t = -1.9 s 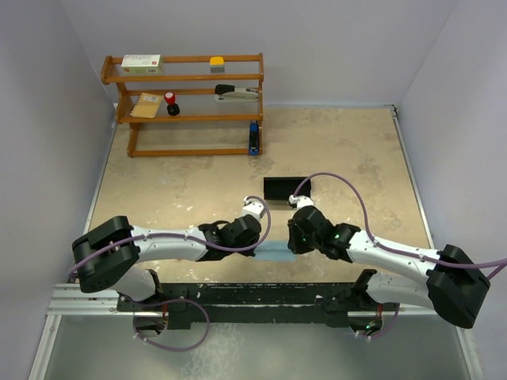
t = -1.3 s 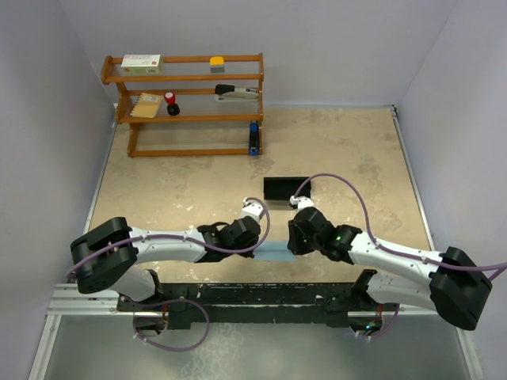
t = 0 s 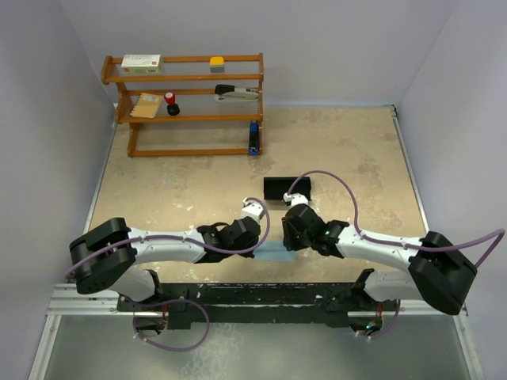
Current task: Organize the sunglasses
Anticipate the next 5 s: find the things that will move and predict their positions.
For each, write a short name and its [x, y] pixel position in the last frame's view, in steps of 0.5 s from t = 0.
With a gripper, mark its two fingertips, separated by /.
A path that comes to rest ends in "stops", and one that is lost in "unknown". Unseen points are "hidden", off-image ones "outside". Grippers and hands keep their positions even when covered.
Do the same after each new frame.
robot's right gripper: [284, 243]/[289, 241] [281, 240]/[286, 238] [278, 238]/[282, 236] [275, 237]/[280, 235] [275, 241]/[279, 239] [274, 243]/[279, 242] [272, 248]/[277, 246] [272, 251]/[276, 250] [272, 256]/[277, 254] [275, 254]/[279, 253] [287, 255]/[287, 255]

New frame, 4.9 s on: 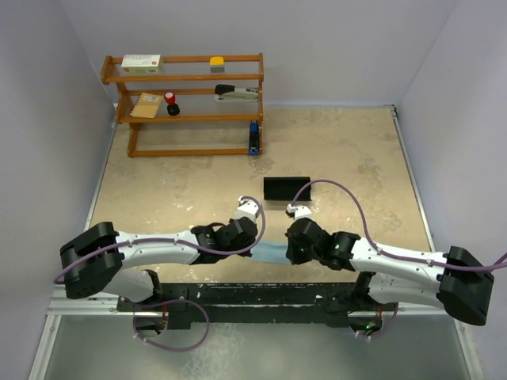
robot's left gripper: [252, 243]/[253, 243] [249, 245]/[255, 247] [251, 257]/[258, 259] [255, 250]/[262, 252] [252, 248]/[260, 250] [249, 250]/[258, 253] [252, 250]/[259, 252] [254, 252]/[258, 253] [257, 253]/[258, 253] [257, 255]/[258, 255] [255, 256]/[256, 257]
robot's right gripper: [286, 255]/[286, 255] [290, 255]/[292, 255] [294, 254]/[299, 253] [297, 255]/[302, 254] [297, 255]/[303, 254] [297, 256]/[303, 254] [298, 255]/[303, 254] [298, 256]/[303, 254] [298, 256]/[303, 255] [293, 258]/[299, 257] [289, 256]/[296, 255]

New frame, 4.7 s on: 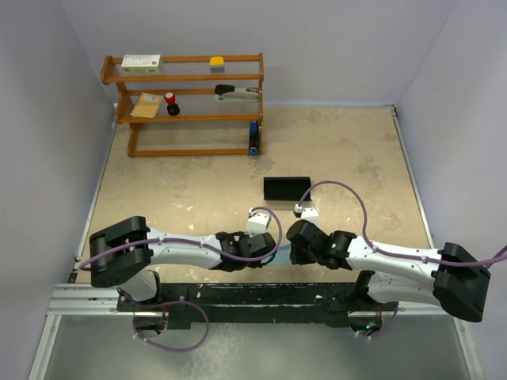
light blue cleaning cloth: [276, 255] [276, 255] [275, 256] [275, 256] [274, 256] [274, 256] [274, 256] [274, 256] [274, 255] [276, 248] [279, 232]
robot's left gripper: [256, 256]/[257, 256] [255, 257]/[256, 257] [254, 257]/[255, 257] [254, 257]/[255, 257] [253, 257]/[254, 257] [253, 257]/[254, 258] [252, 258]/[253, 258] [253, 257]/[253, 258] [254, 254]/[255, 254] [255, 247]/[256, 248] [260, 226]/[261, 226]
robot's right gripper: [290, 256]/[297, 256] [288, 256]/[294, 255] [285, 257]/[290, 256] [285, 258]/[289, 257] [287, 258]/[292, 257] [286, 258]/[291, 258] [288, 258]/[289, 258] [288, 258]/[288, 258] [284, 254]/[284, 254] [285, 247]/[285, 247] [293, 234]/[293, 234]

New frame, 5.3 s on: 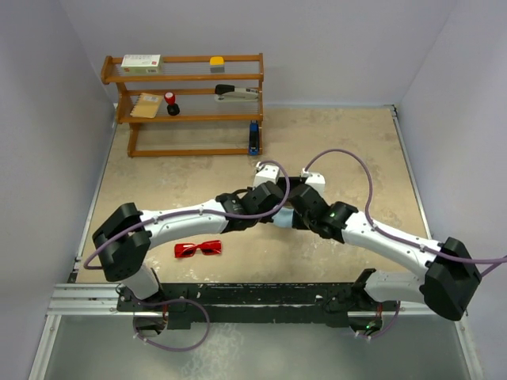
light blue cleaning cloth: [283, 217] [284, 198] [284, 186] [286, 183] [287, 182] stops
robot's left gripper: [267, 209]/[267, 210] [266, 192]/[267, 192] [268, 182]/[269, 182] [269, 179]/[270, 179] [271, 179]/[272, 179] [271, 180]/[272, 180] [270, 183]/[270, 183] stops
robot's right gripper: [296, 218]/[296, 218] [298, 200]/[298, 200] [298, 184]/[298, 184] [299, 181]/[299, 181] [301, 178]/[301, 178] [300, 180]/[300, 180] [301, 186]/[301, 186] [300, 188]/[300, 188] [301, 186]/[301, 186] stops

